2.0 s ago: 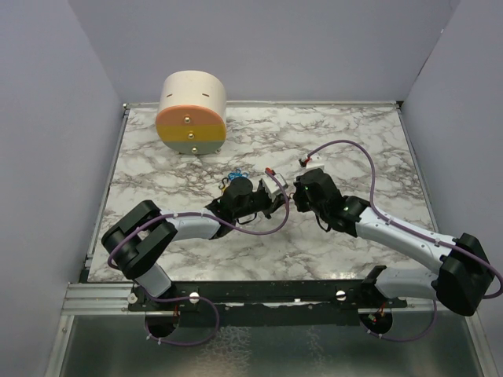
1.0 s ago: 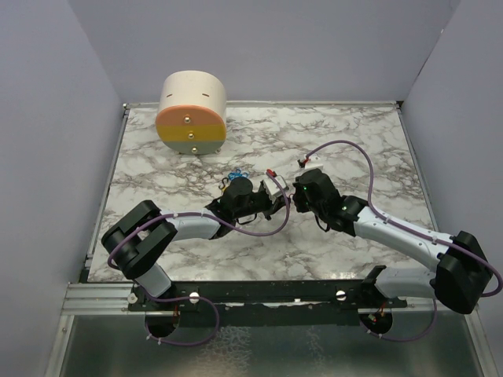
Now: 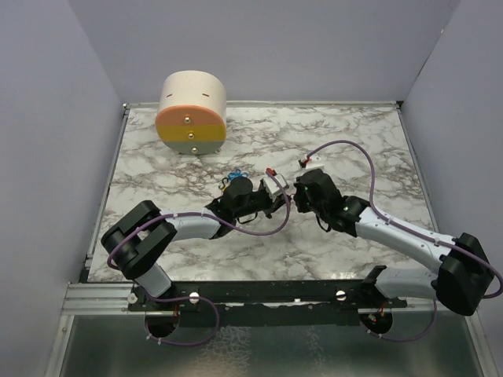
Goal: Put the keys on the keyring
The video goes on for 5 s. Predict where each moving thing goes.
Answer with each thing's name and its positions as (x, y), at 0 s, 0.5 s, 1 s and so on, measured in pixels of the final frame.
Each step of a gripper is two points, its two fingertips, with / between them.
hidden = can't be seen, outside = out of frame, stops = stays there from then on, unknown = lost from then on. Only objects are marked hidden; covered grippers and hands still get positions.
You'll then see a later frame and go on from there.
red-tagged key: (288, 200) (289, 199) (289, 199) (285, 197) (274, 189) (261, 191) (250, 195) stops
red carabiner keyring: (293, 196) (295, 197) (294, 198) (289, 196) (275, 189) (266, 188) (259, 188) (255, 185) stops
robot's left gripper: (291, 197)/(291, 197) (290, 195)/(290, 195) (289, 193)/(289, 193) (285, 186)/(285, 186) (276, 179)/(276, 179) (260, 176)/(260, 176) (259, 181)/(259, 181) (247, 165)/(269, 174) (231, 183)/(253, 193) (241, 216)/(259, 231) (241, 224)/(260, 238)
robot's right gripper: (295, 197)/(296, 196) (296, 197)/(297, 197) (296, 198)/(299, 198) (295, 200)/(313, 197) (297, 202)/(315, 199) (298, 204)/(316, 201) (297, 205)/(315, 202) (298, 206)/(317, 202) (296, 216)/(315, 213) (299, 218)/(316, 214) (302, 217)/(319, 214)

